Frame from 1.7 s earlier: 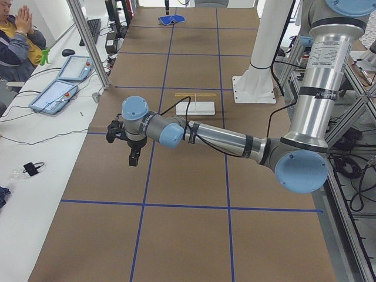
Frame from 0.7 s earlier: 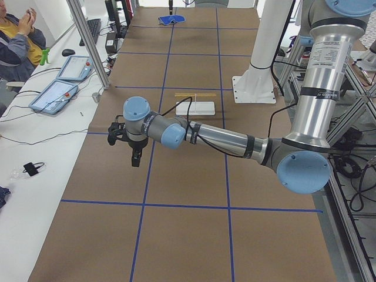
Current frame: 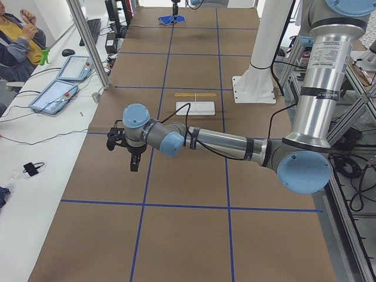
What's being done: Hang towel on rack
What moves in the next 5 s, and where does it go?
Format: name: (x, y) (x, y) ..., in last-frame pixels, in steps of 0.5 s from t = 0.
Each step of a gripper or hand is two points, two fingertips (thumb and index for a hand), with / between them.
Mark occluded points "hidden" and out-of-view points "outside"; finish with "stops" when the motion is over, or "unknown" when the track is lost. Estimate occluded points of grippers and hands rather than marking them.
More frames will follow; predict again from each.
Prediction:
human hand on the left: (29, 25)/(35, 27) (45, 35)/(52, 38) (62, 45)/(70, 48) (66, 48)/(75, 51) stops
human hand on the right: (23, 18)/(22, 11) (21, 22)/(22, 16) (19, 25)/(23, 20) (18, 25)/(23, 21) (18, 24)/(22, 20) stops
robot's right gripper: (173, 23)/(172, 19) (167, 22)/(167, 18) (164, 20)/(164, 16) (166, 23)/(165, 19) (169, 24)/(167, 21) (170, 24)/(168, 21) (171, 23)/(169, 21) (170, 24)/(169, 21) (172, 24)/(170, 22) (172, 23)/(171, 22) (169, 19)/(169, 19)

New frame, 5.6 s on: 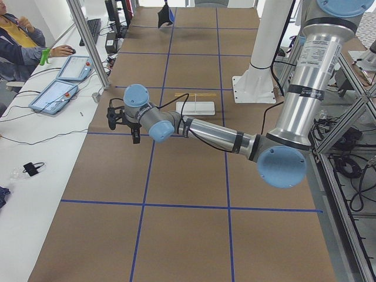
blue towel: (166, 16) (166, 25) (167, 33) (168, 39) (168, 45) (168, 50) (167, 55) (169, 56) (170, 57) (172, 58) hidden
human hand on the left: (66, 48)/(75, 51) (49, 39)/(56, 40) (32, 29)/(38, 28) (25, 28)/(31, 28) (23, 29)/(29, 31) (23, 29)/(29, 30) (23, 29)/(29, 30) (22, 29)/(28, 29) stops
human hand on the right: (16, 22)/(21, 18) (20, 22)/(23, 18) (24, 22)/(26, 17) (22, 24)/(22, 20) (19, 26)/(17, 23) (19, 26)/(16, 24) (19, 26)/(15, 25) (20, 24)/(17, 20) (20, 22)/(19, 16) (20, 20)/(20, 12) (19, 20)/(18, 13)
robot's left gripper: (135, 142)/(133, 125) (140, 112)/(136, 95) (152, 89)/(144, 74) (158, 72)/(145, 61) (170, 62)/(155, 55) (178, 55)/(163, 50) (180, 55)/(165, 50) (180, 55)/(165, 50) (179, 55)/(165, 50) (178, 54)/(167, 50) (173, 51)/(173, 51)
robot's right gripper: (165, 8)/(165, 8) (168, 12)/(168, 12) (167, 18)/(167, 18) (166, 22)/(166, 22) (166, 27)/(166, 27) (165, 34)/(165, 34) (167, 37)/(167, 37) (170, 38)/(170, 38) stops

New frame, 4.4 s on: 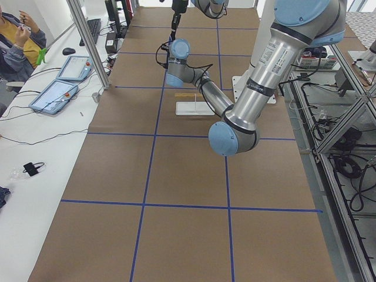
blue towel: (172, 58) hidden hidden hidden hidden (189, 70) (192, 76) (196, 83) (196, 88) (193, 93) (189, 97)
human hand on the left: (20, 28)/(26, 28) (21, 30)/(26, 29) (22, 32)/(25, 30) (23, 34)/(26, 31) (27, 36)/(31, 33) (31, 38)/(35, 36) stops
human hand on the right: (20, 20)/(21, 12) (19, 20)/(19, 13) (17, 20)/(17, 13) (17, 20)/(16, 14) (21, 21)/(21, 14) (24, 21)/(26, 14) (20, 22)/(20, 14) (14, 23)/(11, 15) stops
robot's left gripper: (178, 54)/(167, 50) (175, 52)/(171, 51) (174, 52)/(173, 52) (174, 54)/(174, 54) (177, 54)/(177, 54) (184, 60)/(184, 60) (188, 71)/(188, 70) (192, 80)/(192, 79) (195, 88)/(195, 88) (188, 94)/(188, 94) (185, 101)/(185, 100)
robot's right gripper: (171, 37)/(171, 37) (171, 37)/(171, 37) (172, 36)/(172, 36) (173, 36)/(174, 32) (177, 33)/(179, 28) (177, 33)/(179, 28) (176, 33)/(178, 28) (175, 32)/(176, 27) (172, 29)/(173, 22) stops

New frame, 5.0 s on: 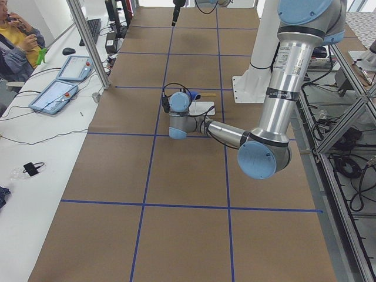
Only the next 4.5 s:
human hand on the left: (30, 36)/(35, 35) (28, 35)/(33, 35) (26, 34)/(30, 35) stops
human hand on the right: (13, 23)/(9, 15) (18, 25)/(17, 20) (22, 26)/(23, 23) (24, 26)/(24, 22) (25, 26)/(24, 22) (26, 27)/(26, 23) stops
robot's left gripper: (185, 101)/(185, 100) (186, 109)/(184, 101) (179, 111)/(177, 95) (153, 121)/(152, 104) (136, 148)/(138, 131) (122, 174)/(129, 157) (122, 186)/(130, 168) (127, 178)/(134, 159) (136, 172)/(144, 154) (137, 171)/(145, 153)
robot's right gripper: (171, 28)/(172, 21) (171, 28)/(172, 21) (171, 26)/(172, 19) (170, 21)/(171, 14) (169, 19)/(171, 12) (166, 17)/(167, 11) (170, 14)/(170, 8) (175, 16)/(175, 11) (179, 16)/(178, 11) (178, 16)/(177, 11)

